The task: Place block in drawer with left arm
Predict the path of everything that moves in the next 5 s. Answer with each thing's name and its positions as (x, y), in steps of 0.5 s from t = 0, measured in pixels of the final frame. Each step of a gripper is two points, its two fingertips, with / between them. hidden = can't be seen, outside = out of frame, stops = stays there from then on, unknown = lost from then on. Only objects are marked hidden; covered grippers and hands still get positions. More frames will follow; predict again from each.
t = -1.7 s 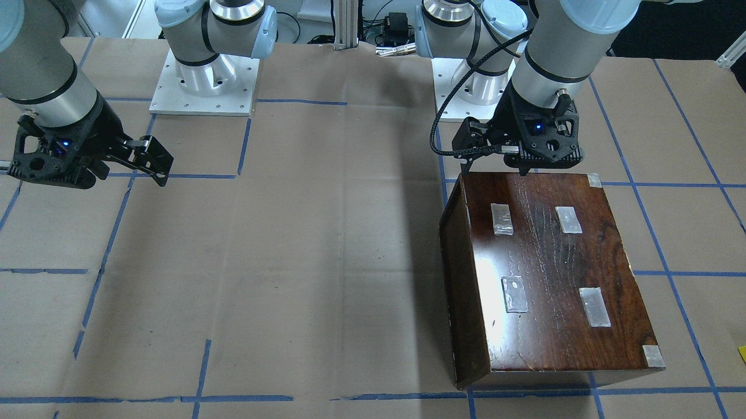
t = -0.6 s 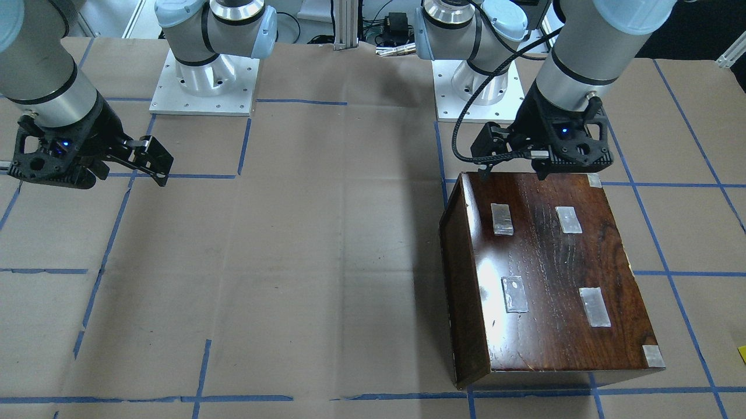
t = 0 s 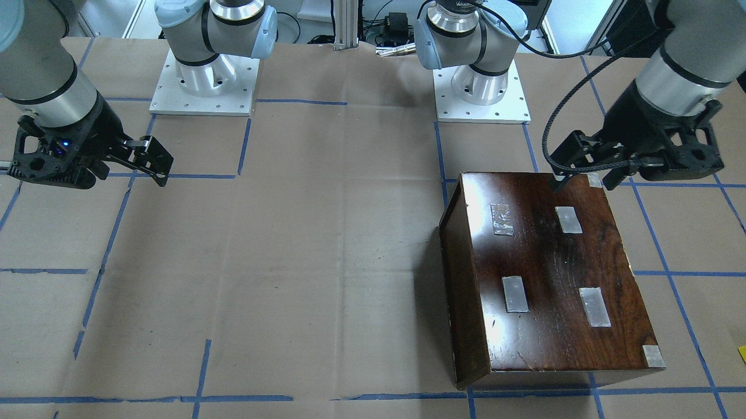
robot's left gripper: (599, 186)/(549, 187) (655, 200)/(611, 200) (689, 217)/(650, 213) (684, 236)/(644, 224) (674, 252)/(636, 241) (666, 269)/(630, 260) (656, 280)/(622, 273) (650, 287)/(617, 280) (653, 286)/(620, 280) (673, 281)/(641, 277) (691, 278)/(659, 276)

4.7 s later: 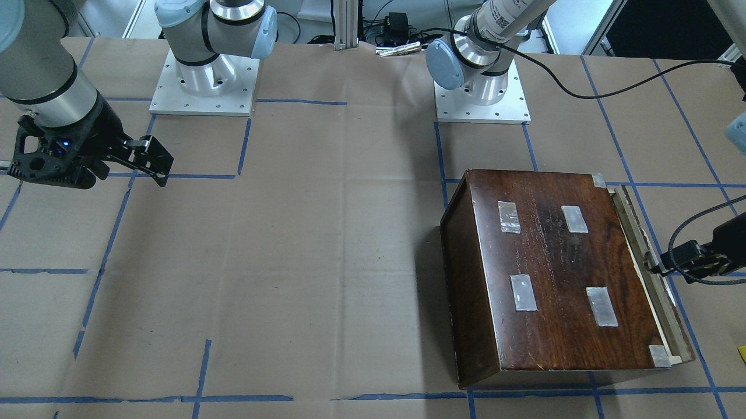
light wooden drawer: (614, 275) (624, 276) (634, 276) (643, 277) (650, 278) (657, 278) stops
robot's left gripper: (682, 280)/(650, 276) (697, 276)/(665, 275) (710, 276)/(677, 275) (724, 273)/(692, 271) outside/(713, 272) outside outside outside outside outside/(745, 357) outside

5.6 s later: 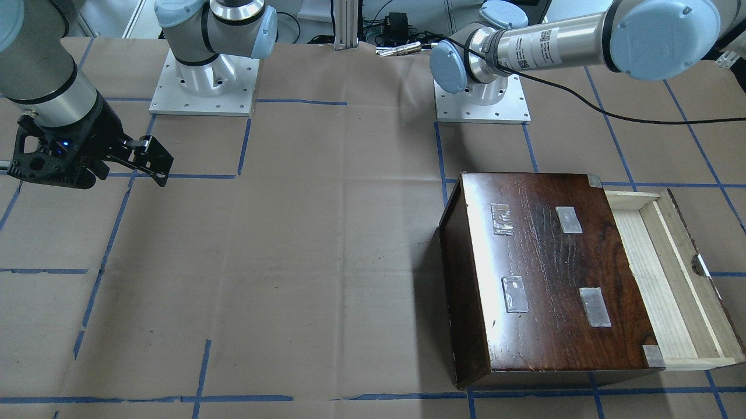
yellow block: hidden hidden hidden (700, 227) (660, 231) (646, 238) (642, 246) stops
robot's left gripper: outside outside outside/(733, 236) (699, 221)/(674, 223) (666, 229)/(641, 231) (651, 240)/(627, 241) (648, 242)/(624, 243) (668, 239)/(626, 241) (683, 223)/(639, 226) (659, 195)/(614, 202) (594, 169)/(548, 178)

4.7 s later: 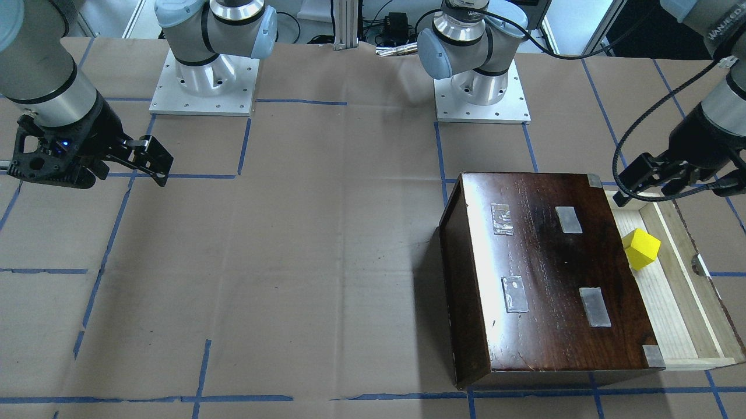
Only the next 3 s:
robot's left gripper: (634, 182)/(590, 191) (564, 163)/(517, 171) (526, 158)/(475, 160) (521, 160)/(468, 154) stops

